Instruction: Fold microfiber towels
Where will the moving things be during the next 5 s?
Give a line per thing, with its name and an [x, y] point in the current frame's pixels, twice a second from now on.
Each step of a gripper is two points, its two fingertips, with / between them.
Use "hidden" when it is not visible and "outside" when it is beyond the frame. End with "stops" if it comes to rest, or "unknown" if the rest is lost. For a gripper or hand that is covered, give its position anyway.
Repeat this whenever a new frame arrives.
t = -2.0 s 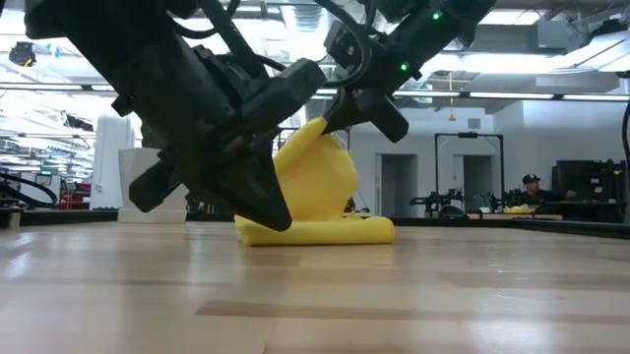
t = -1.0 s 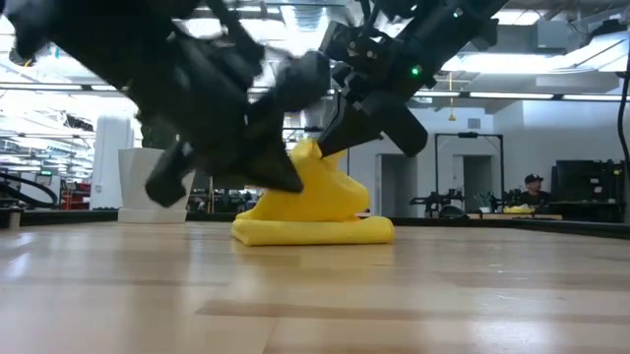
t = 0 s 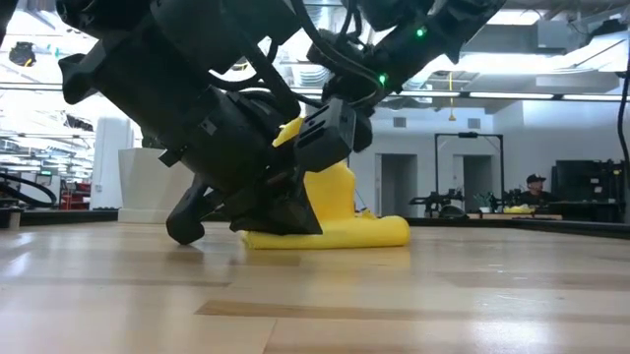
yellow microfiber towel: [319, 201] [321, 207] [322, 210] [321, 209] [319, 206] [319, 208] [319, 210] [319, 212] [320, 215] stops
robot's left gripper: [318, 240]/[318, 240] [321, 226]/[321, 226] [335, 175]/[335, 175] [241, 151]/[241, 151] [268, 202]/[268, 202] [274, 207]/[274, 207] [274, 207]/[274, 207] [274, 206]/[274, 206] [275, 199]/[275, 199] [272, 92]/[272, 92] [263, 178]/[263, 178]
robot's right gripper: [303, 136]/[303, 135] [307, 166]/[307, 166] [310, 174]/[310, 173] [310, 171]/[310, 170] [298, 160]/[298, 160] [283, 150]/[283, 150] [287, 162]/[287, 162] [288, 193]/[288, 191] [301, 188]/[301, 181] [369, 189]/[355, 187] [370, 202]/[359, 197]

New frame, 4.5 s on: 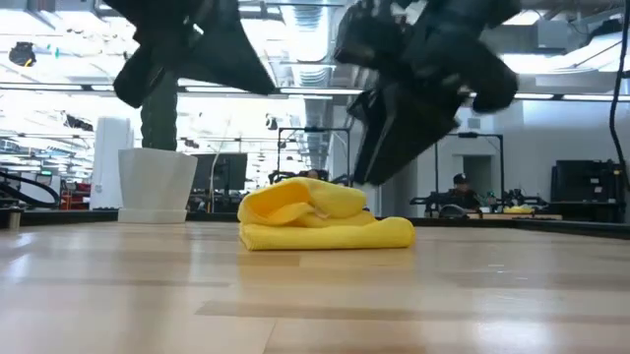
yellow microfiber towel: [321, 217] [321, 218] [322, 220] [329, 221] [335, 222] [335, 222] [333, 222] [327, 223] [327, 221] [331, 219] [335, 216]
robot's left gripper: [272, 92]/[272, 92] [263, 178]/[263, 178] [295, 175]/[295, 175] [298, 184]/[298, 184] [296, 186]/[296, 186] [303, 142]/[303, 142] [304, 158]/[304, 158] [318, 210]/[318, 210] [330, 207]/[330, 207] [288, 84]/[288, 84] [324, 167]/[340, 151]
robot's right gripper: [369, 189]/[355, 187] [370, 202]/[359, 197] [357, 216]/[350, 208] [375, 202]/[374, 201] [392, 189]/[380, 191] [439, 193]/[453, 205] [403, 196]/[439, 222] [368, 230]/[409, 255] [381, 243]/[383, 245] [374, 216]/[376, 216] [379, 202]/[380, 203]

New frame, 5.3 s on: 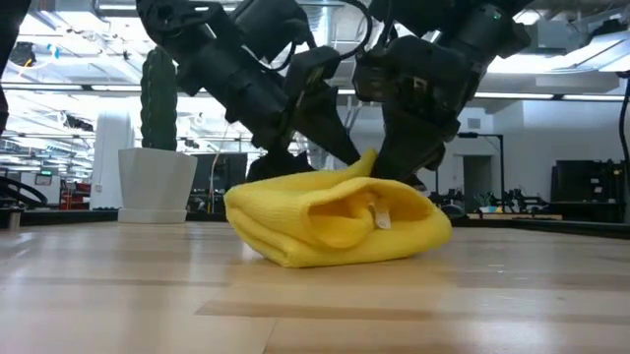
yellow microfiber towel: [337, 214] [343, 217] [349, 220] [350, 216] [331, 180] [312, 144] [300, 123] hidden hidden hidden hidden
robot's left gripper: [337, 196]/[359, 167] [335, 173]/[350, 134] [329, 226]/[347, 198] [328, 225]/[342, 197] [348, 215]/[357, 184] [351, 181]/[352, 178] [267, 27]/[267, 26] outside outside outside outside
robot's right gripper: [372, 192]/[372, 193] [382, 199]/[382, 199] [376, 194]/[376, 194] [386, 192]/[386, 192] [373, 172]/[372, 172] [376, 175]/[376, 176] [431, 151]/[427, 158] [409, 133]/[409, 143] [411, 188]/[411, 191] [411, 197]/[410, 200] [413, 198]/[410, 200]

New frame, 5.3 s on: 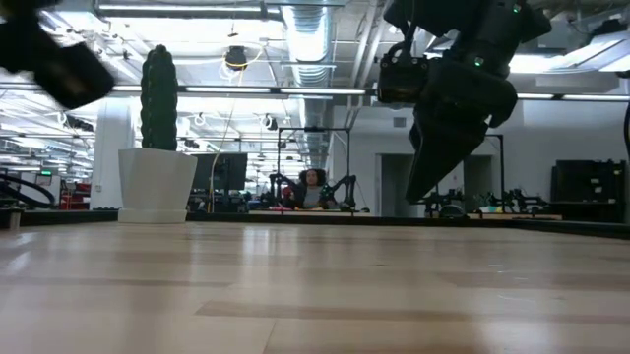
robot's left gripper: outside outside outside outside outside outside outside outside outside outside [151, 4]/[151, 3]
robot's right gripper: [413, 199]/[410, 200] [414, 199]/[410, 200] [418, 200]/[413, 201] [421, 202]/[416, 203] [424, 203]/[418, 203] [433, 208]/[426, 207] [432, 198]/[425, 198] [435, 200]/[427, 199] outside/[415, 6] outside [496, 48]/[492, 69]

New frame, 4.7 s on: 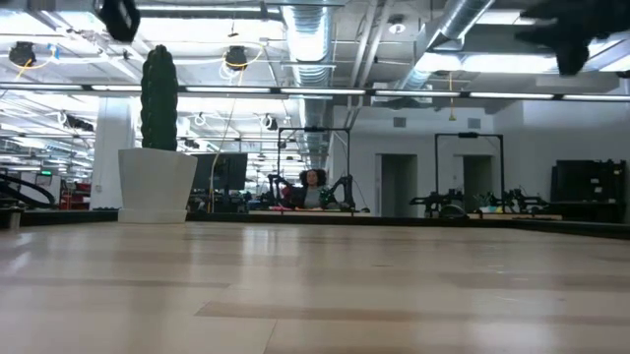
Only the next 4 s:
robot's left gripper: outside [150, 30]/[150, 29] outside outside [68, 19]/[67, 19] [72, 22]/[71, 21] stops
robot's right gripper: [518, 11]/[512, 31] [482, 75]/[479, 94] [480, 99]/[477, 117] stops

